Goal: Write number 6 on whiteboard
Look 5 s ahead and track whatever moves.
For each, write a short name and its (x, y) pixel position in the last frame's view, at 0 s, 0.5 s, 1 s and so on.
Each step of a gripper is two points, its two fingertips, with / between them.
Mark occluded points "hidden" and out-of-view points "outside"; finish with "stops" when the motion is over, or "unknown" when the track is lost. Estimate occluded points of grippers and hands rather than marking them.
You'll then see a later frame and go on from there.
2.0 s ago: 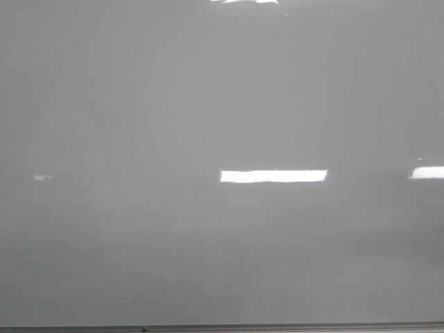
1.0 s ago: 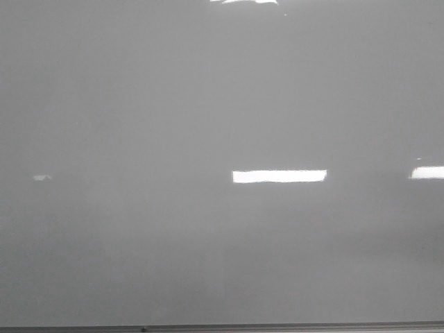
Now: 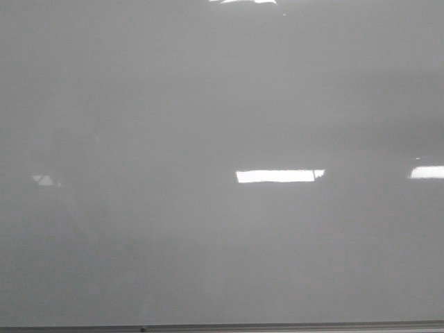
white whiteboard marker with taped black lump: hidden hidden hidden hidden hidden hidden (11, 89) (116, 87) (159, 83) (180, 80) (231, 86)
left gripper: outside outside outside outside outside outside (4, 121)/(7, 105) (97, 124)/(110, 106) (142, 121)/(157, 104) (163, 120)/(178, 104) (169, 130)/(179, 78)
right gripper: outside outside outside outside outside outside outside outside (203, 114)/(186, 87) (218, 100)/(202, 74) (285, 96)/(268, 63)

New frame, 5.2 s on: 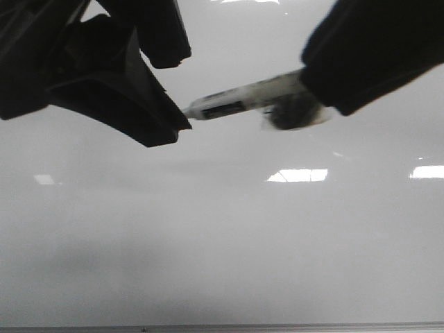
white whiteboard marker with taped black lump: (266, 92) (399, 61) (366, 40) (288, 37) (238, 58) (218, 111) (229, 82) (217, 94) (174, 108) (163, 98) (165, 101)
left gripper: (173, 137)/(179, 60) (165, 90)/(181, 72) outside outside outside outside outside outside (53, 101)/(67, 41) (134, 137)/(143, 83) (150, 135)/(155, 97)
right gripper: (325, 101)/(307, 62) outside outside (318, 50)/(308, 30) (257, 72)/(247, 50) (236, 127)/(221, 94) (252, 102)/(241, 70) (260, 114)/(253, 84) (228, 127)/(217, 87) (215, 119)/(206, 78) (219, 129)/(212, 78)

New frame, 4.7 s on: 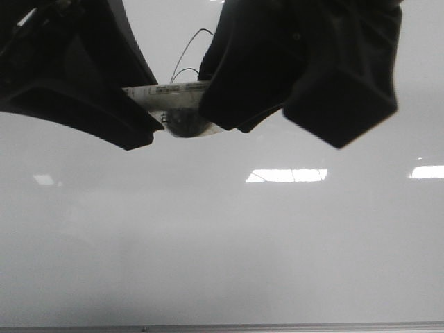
left gripper: (148, 137)/(153, 92) (151, 134)/(157, 101) outside outside outside outside outside outside outside outside outside
right gripper: (215, 119)/(205, 78) (222, 137)/(217, 78) outside outside outside outside outside outside outside outside outside

